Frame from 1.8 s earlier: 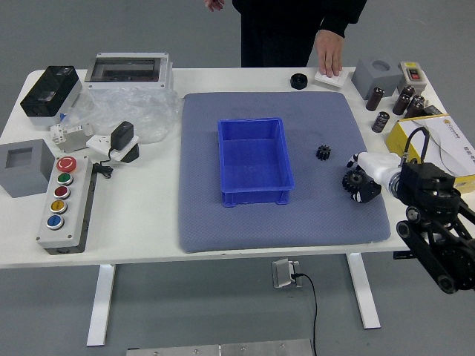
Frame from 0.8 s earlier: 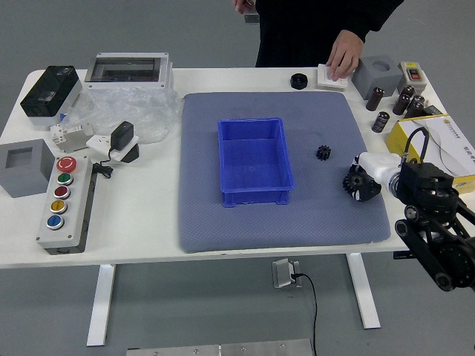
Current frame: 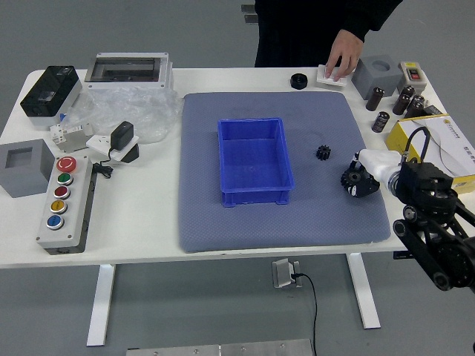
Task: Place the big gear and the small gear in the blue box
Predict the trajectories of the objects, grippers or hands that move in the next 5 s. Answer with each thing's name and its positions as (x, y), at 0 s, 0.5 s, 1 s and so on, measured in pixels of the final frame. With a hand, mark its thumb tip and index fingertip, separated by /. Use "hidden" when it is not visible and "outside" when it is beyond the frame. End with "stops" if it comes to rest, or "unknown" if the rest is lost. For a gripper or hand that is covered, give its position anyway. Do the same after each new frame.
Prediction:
big black gear: (353, 179) (353, 169) (344, 143) (307, 123) (276, 132) (253, 150) (252, 170) stops
white and black robot hand: (351, 191)/(349, 168) (351, 182)/(350, 158) (344, 159)/(341, 132) (308, 141)/(304, 110) (278, 149)/(272, 119) (255, 161)/(248, 128) (264, 158)/(256, 115) (304, 148)/(304, 118) (323, 154)/(323, 132) (323, 157)/(323, 138) (323, 158)/(322, 140)
human hand on the right: (329, 67)/(327, 77) (341, 3)/(351, 4) outside outside outside outside outside outside outside (327, 50)/(334, 54) (325, 44)/(333, 51)

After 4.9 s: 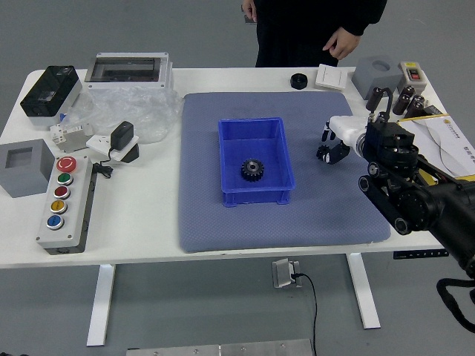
small black gear: (324, 153) (324, 153) (324, 153) (324, 153) (324, 153) (323, 153) (323, 153) (324, 152) (326, 148) (326, 131) (301, 113)
white and black robot hand: (324, 158)/(323, 140) (322, 158)/(321, 141) (323, 159)/(321, 143) (322, 161)/(320, 147) (322, 161)/(320, 148) (323, 162)/(320, 149) (324, 163)/(321, 149) (325, 161)/(321, 147) (327, 158)/(323, 144) (327, 142)/(324, 126) (304, 127)/(298, 107)
human hand on the left: (255, 21)/(250, 20) outside outside outside outside outside outside outside (262, 15)/(257, 19) (264, 9)/(263, 17) (266, 5)/(266, 15)
human hand on the right: (324, 49)/(332, 55) (333, 25)/(336, 35) (353, 5)/(355, 16) (341, 10)/(345, 18) (333, 18)/(337, 27) (352, 12)/(354, 19) (360, 5)/(358, 11) (345, 7)/(343, 15) (280, 20)/(287, 31) (280, 16)/(285, 29) (281, 15)/(284, 28)

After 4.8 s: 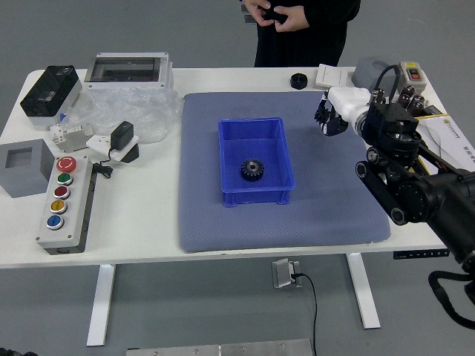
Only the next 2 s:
small black gear: (321, 116) (269, 108) (250, 131) (263, 151) (268, 160)
white and black robot hand: (324, 129)/(319, 111) (275, 123)/(266, 101) (256, 146)/(246, 123) (261, 151)/(253, 118) (283, 135)/(282, 98)
human hand on the left: (269, 7)/(272, 22) (260, 1)/(258, 6) (246, 21)/(245, 24) stops
human hand on the right: (275, 9)/(276, 26) (292, 23)/(297, 31) (306, 36)/(312, 44) (322, 53)/(326, 58) (323, 60)/(328, 62)

